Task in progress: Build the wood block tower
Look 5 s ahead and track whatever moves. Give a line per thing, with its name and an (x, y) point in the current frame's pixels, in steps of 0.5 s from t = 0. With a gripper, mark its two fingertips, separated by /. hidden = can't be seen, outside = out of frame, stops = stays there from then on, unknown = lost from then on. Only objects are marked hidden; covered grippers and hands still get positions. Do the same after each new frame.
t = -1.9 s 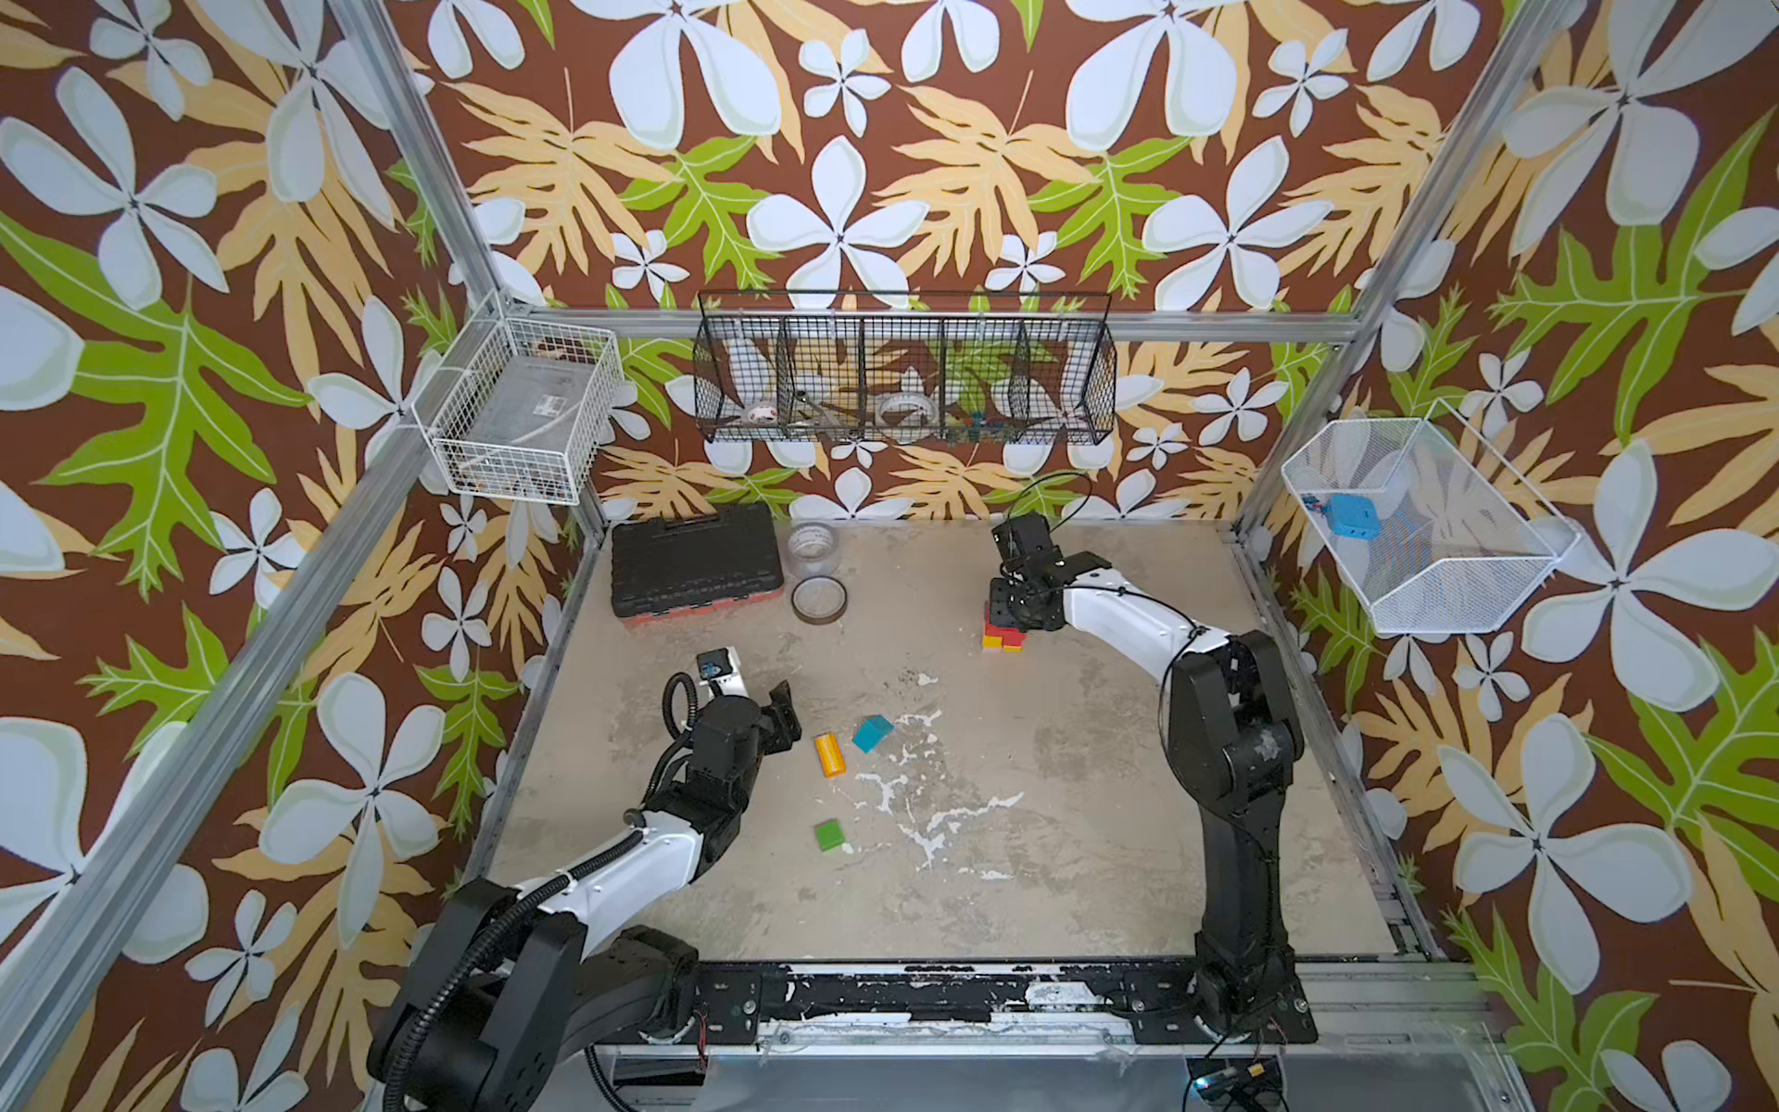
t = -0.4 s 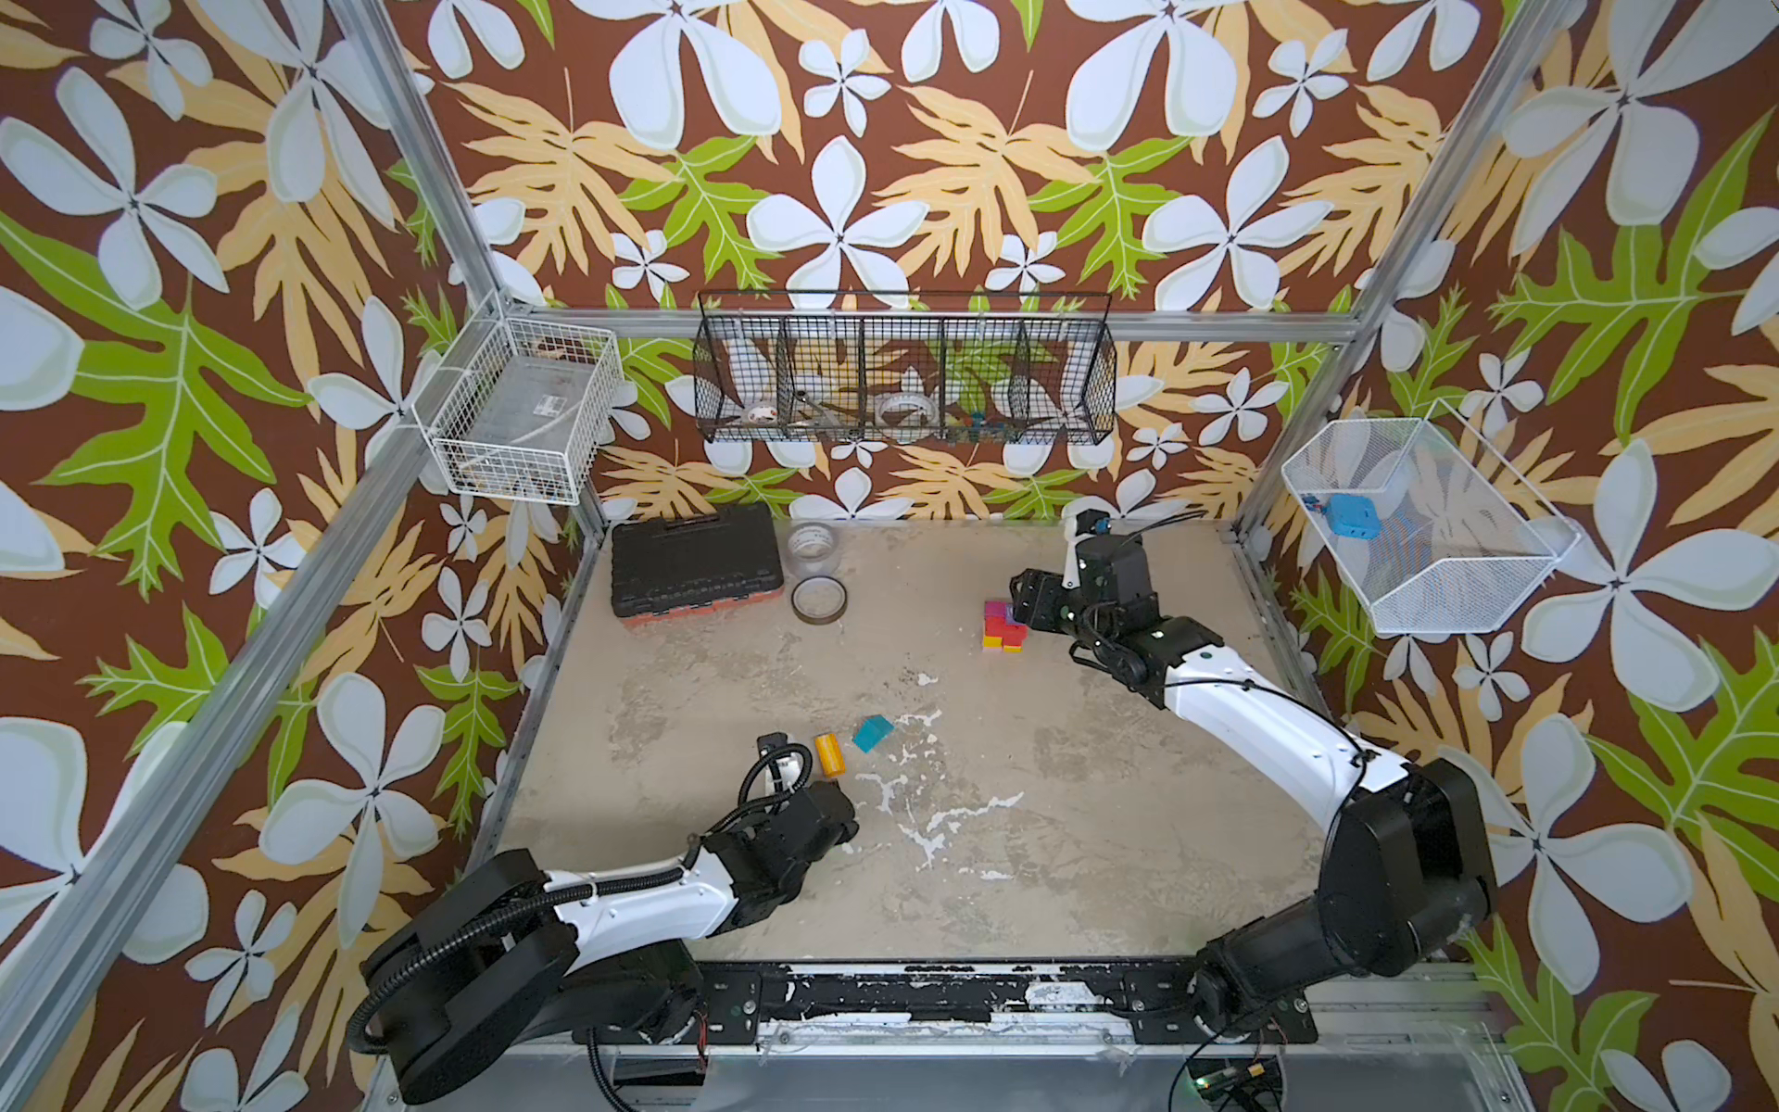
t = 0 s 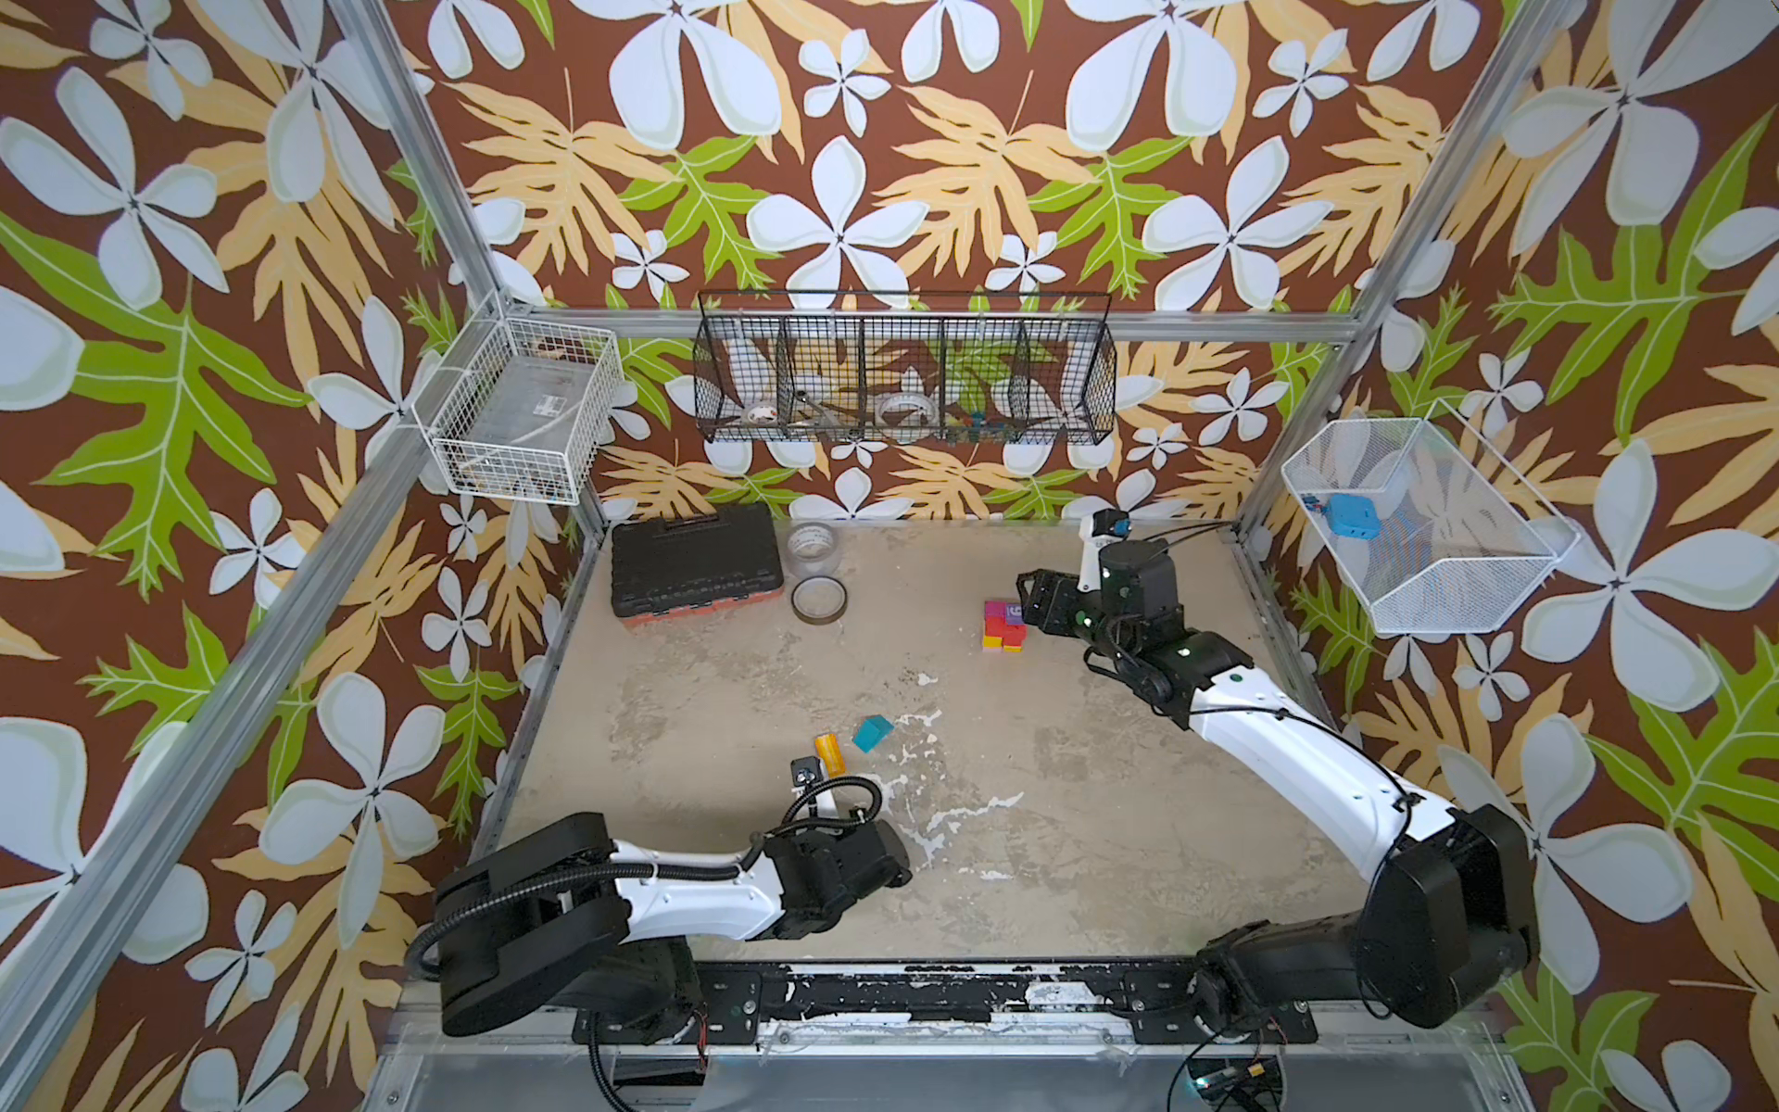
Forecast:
robot's left gripper: (812, 822)/(855, 813) (820, 827)/(850, 819) (828, 834)/(854, 830) (833, 839)/(862, 835) (843, 841)/(863, 839) (852, 798)/(875, 797) (870, 629)/(891, 628) (880, 544)/(899, 546) (940, 538)/(953, 551) (975, 588)/(981, 604) (987, 601)/(989, 619)
robot's right gripper: (1019, 579)/(1067, 587) (1016, 573)/(1064, 581) (1019, 570)/(1068, 578) (1019, 569)/(1068, 576) (1019, 569)/(1068, 576) (1027, 573)/(1076, 581) (1057, 624)/(1111, 632) (1069, 649)/(1122, 656) stops

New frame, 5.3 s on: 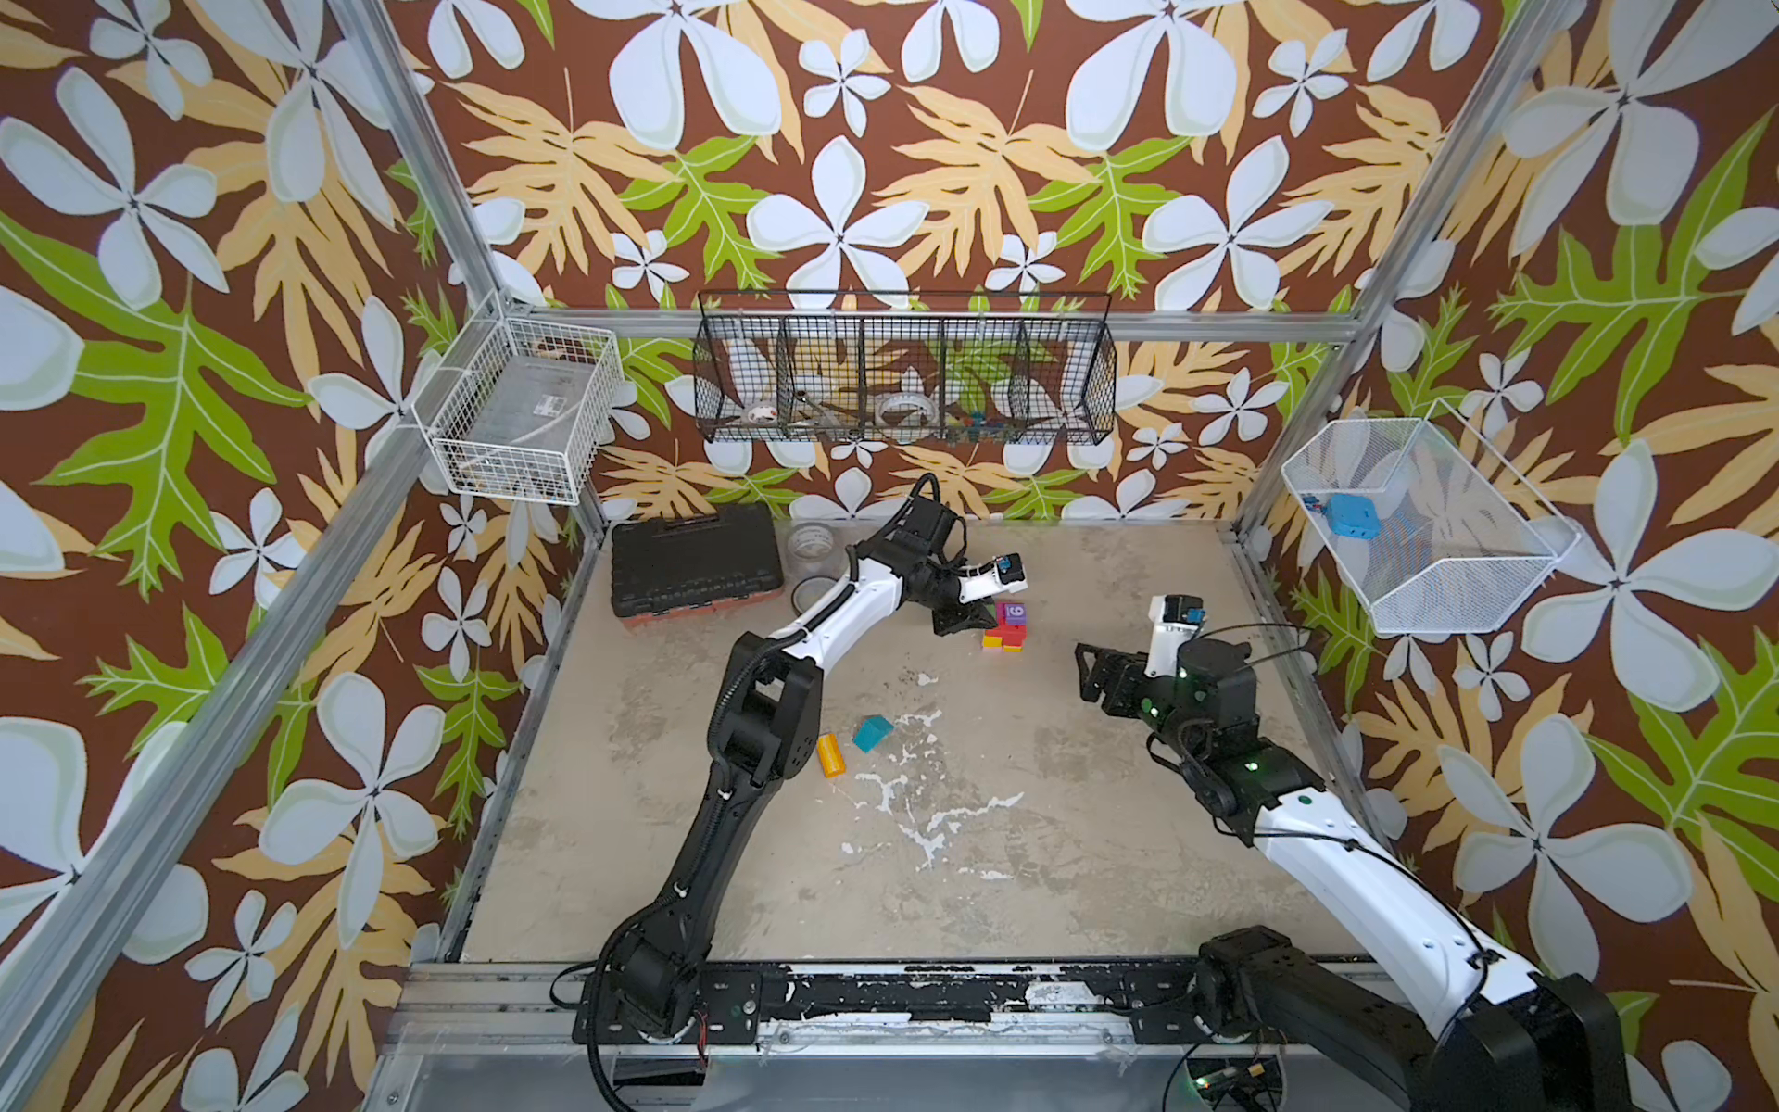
robot's left gripper: (995, 606)/(998, 624) (999, 604)/(1002, 622) (1003, 598)/(1006, 616) (1007, 594)/(1010, 616) (1005, 590)/(1010, 617) (982, 530)/(1003, 556) (909, 616)/(930, 619) (941, 625)/(958, 627) (957, 616)/(973, 617) stops
robot's right gripper: (1079, 648)/(1133, 656) (1078, 648)/(1133, 656) (1078, 648)/(1133, 656) (1076, 649)/(1131, 657) (1076, 649)/(1131, 657) (1072, 651)/(1127, 659) (1043, 616)/(1087, 625) (1044, 614)/(1083, 622) stops

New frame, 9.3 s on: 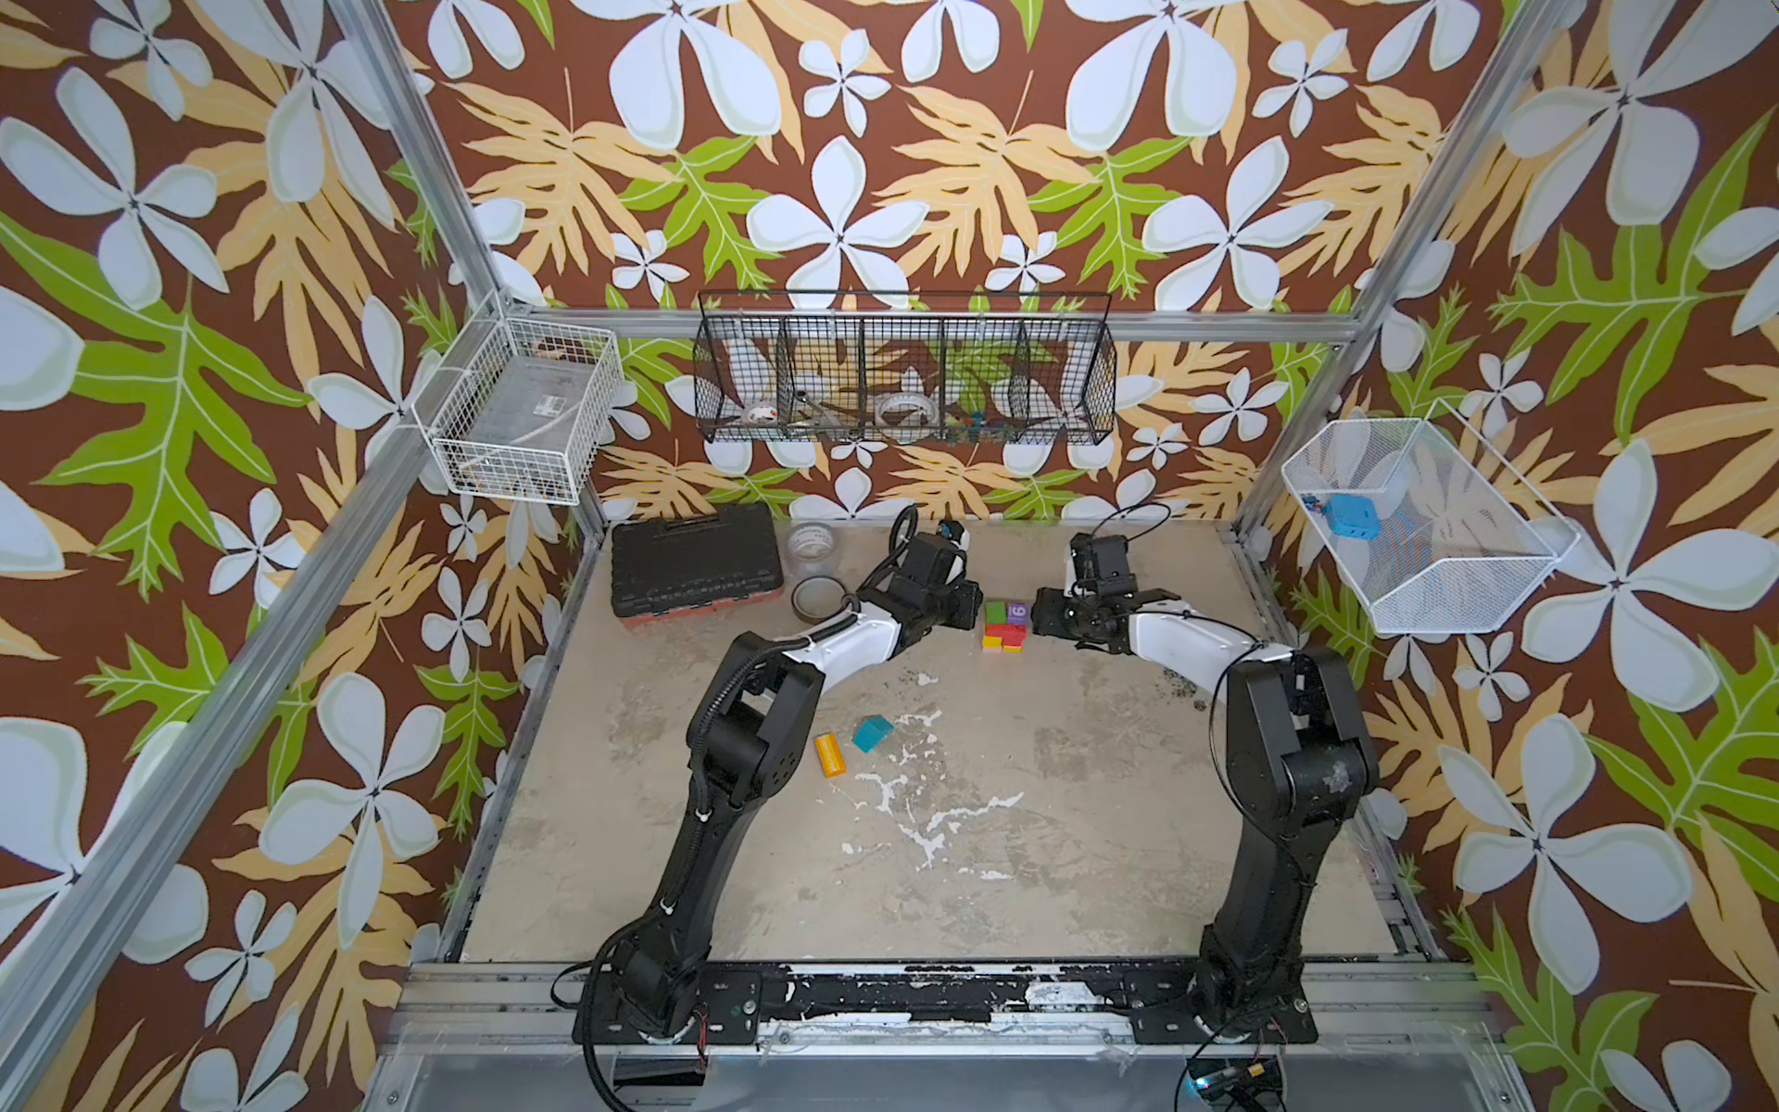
robot's left gripper: (960, 593)/(982, 596) (968, 595)/(989, 598) (937, 598)/(960, 602) (725, 687)/(764, 679) (704, 728)/(742, 715) stops
robot's right gripper: (1032, 612)/(1068, 618) (1029, 612)/(1064, 617) (1046, 607)/(1087, 614) (953, 639)/(1007, 634) (822, 724)/(872, 704) (806, 763)/(846, 742) (822, 766)/(853, 750) (859, 754)/(890, 741) (825, 757)/(874, 741) (812, 728)/(863, 721) (822, 738)/(871, 731)

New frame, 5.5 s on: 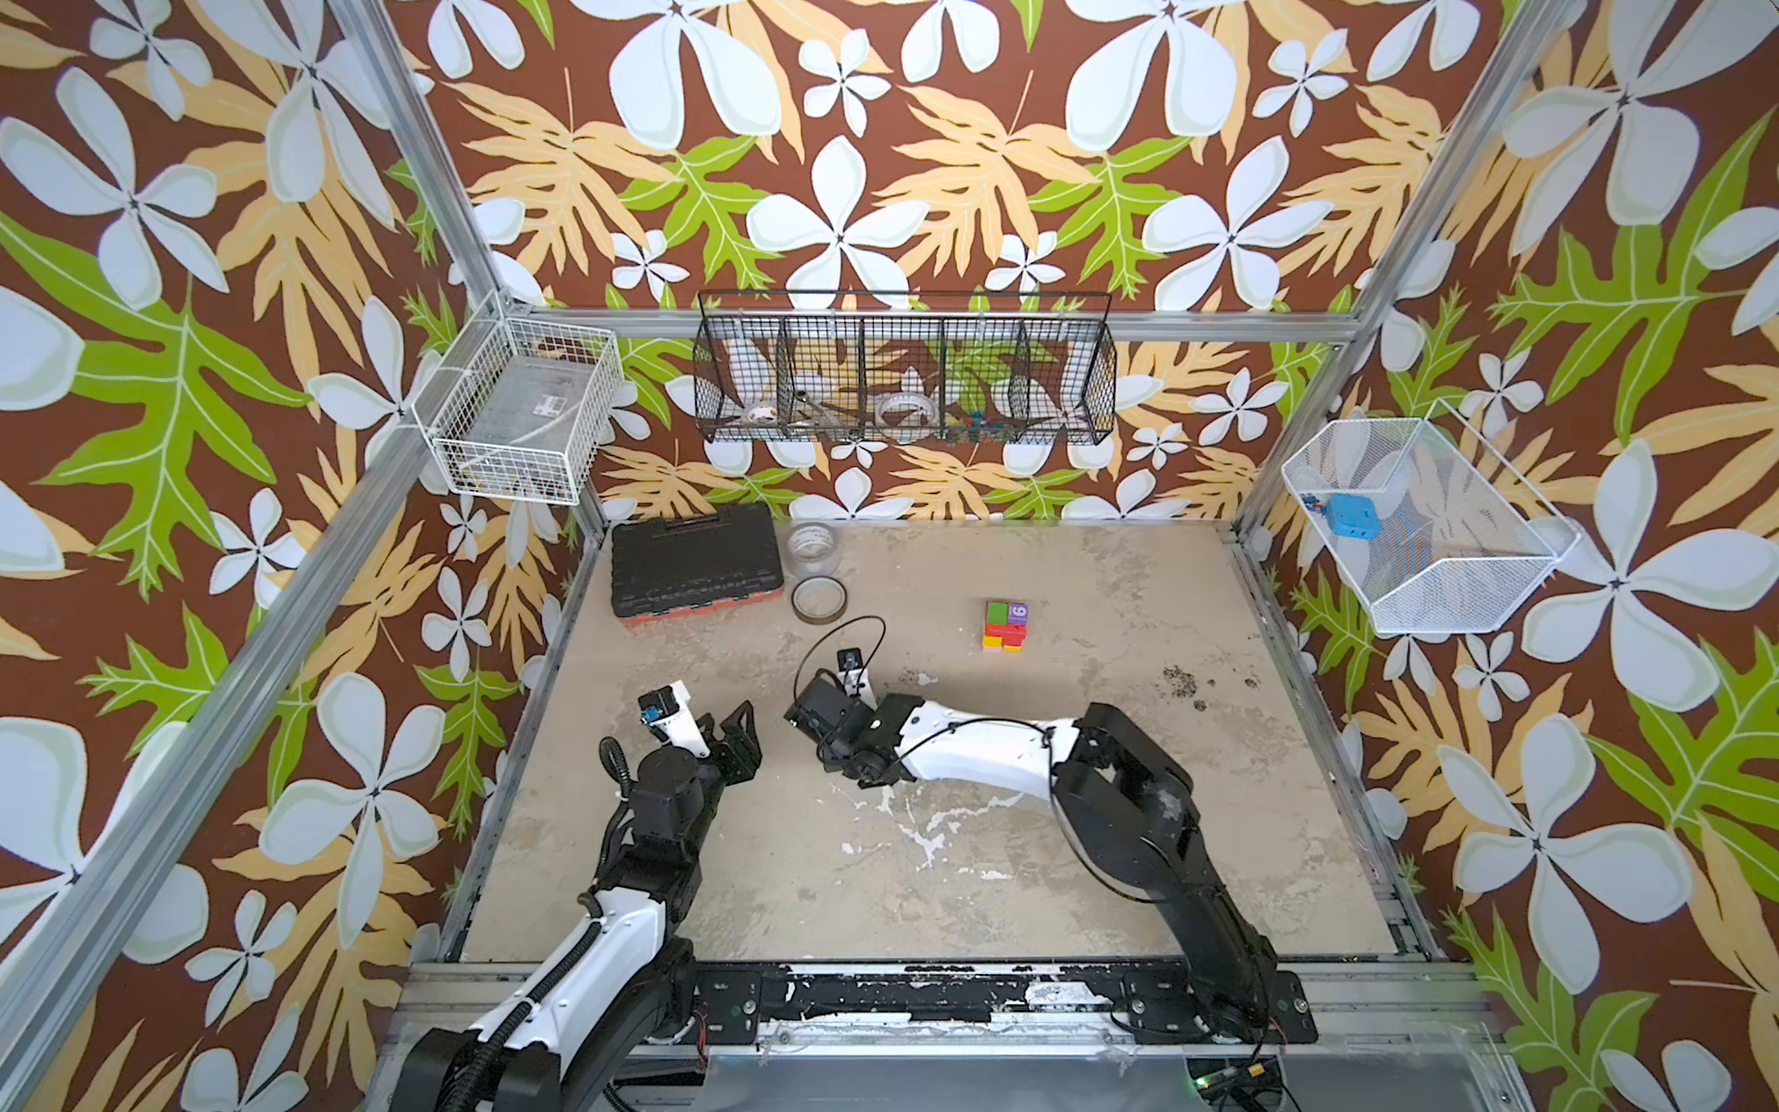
robot's left gripper: (710, 717)/(747, 706) (711, 718)/(748, 706) (712, 718)/(749, 707) (712, 718)/(749, 707) (712, 718)/(749, 707) (776, 719)/(812, 722) (848, 717)/(877, 729) (881, 701)/(907, 712) (872, 698)/(902, 710) (876, 693)/(905, 705) (889, 693)/(905, 701)
robot's right gripper: (840, 731)/(872, 726) (966, 621)/(1000, 623) (986, 600)/(1018, 602) (988, 605)/(1020, 607) (985, 606)/(1026, 609) (992, 600)/(1039, 605) (996, 592)/(1049, 598) (1006, 596)/(1065, 605) (1010, 599)/(1072, 609) stops

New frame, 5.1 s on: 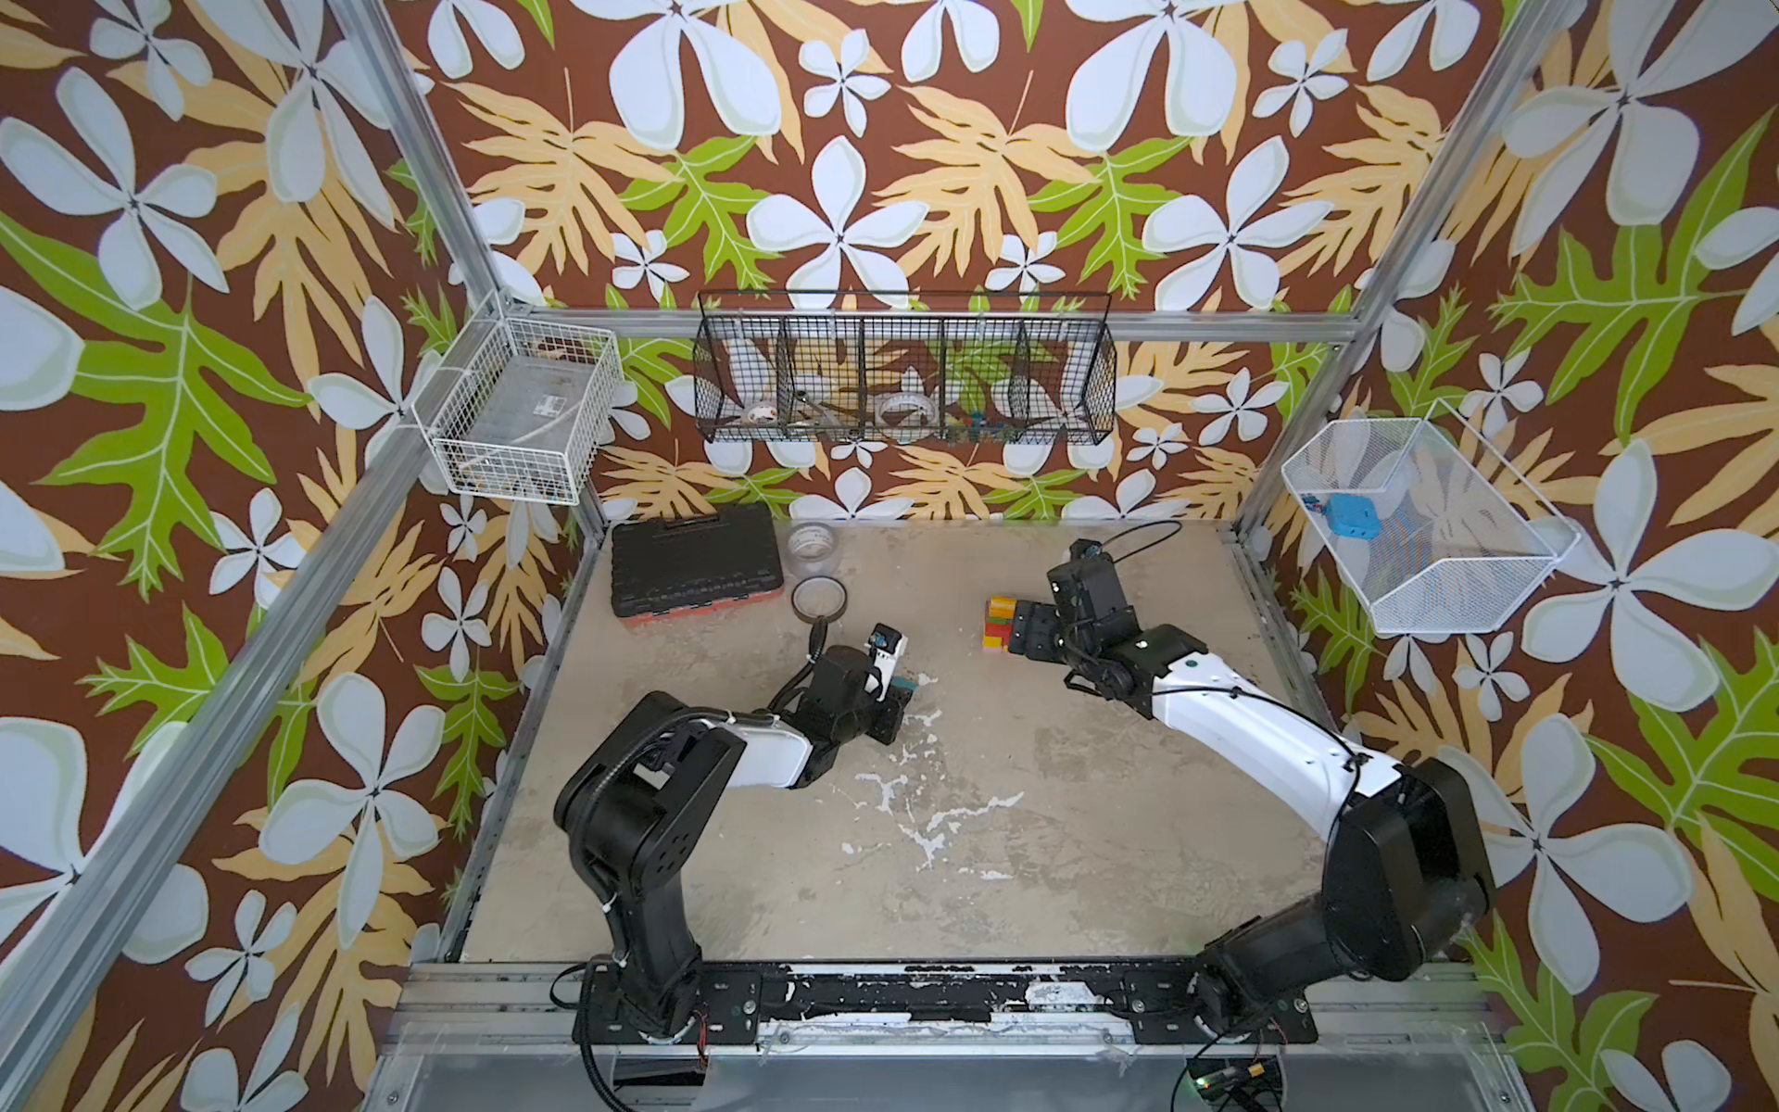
teal block: (898, 689) (954, 609) (1015, 567) (1014, 589) stops
robot's left gripper: (893, 686)/(909, 694) (958, 588)/(971, 605) (1020, 558)/(1023, 577) (1019, 584)/(1020, 602) (1018, 589)/(1018, 608) (1016, 590)/(1016, 609) (1013, 590)/(1014, 621) (1015, 575)/(1017, 611) (1015, 558)/(1020, 622) (894, 583)/(942, 642) (711, 657)/(782, 666)
robot's right gripper: (1016, 619)/(1077, 627) (1091, 645)/(1157, 663) (1075, 645)/(1136, 659) (1073, 644)/(1132, 658) (1070, 644)/(1129, 658) (1068, 644)/(1126, 658) (1067, 645)/(1125, 659) (1067, 645)/(1125, 659) (1070, 638)/(1132, 652) (1160, 605)/(1222, 640) (1158, 683)/(1224, 701)

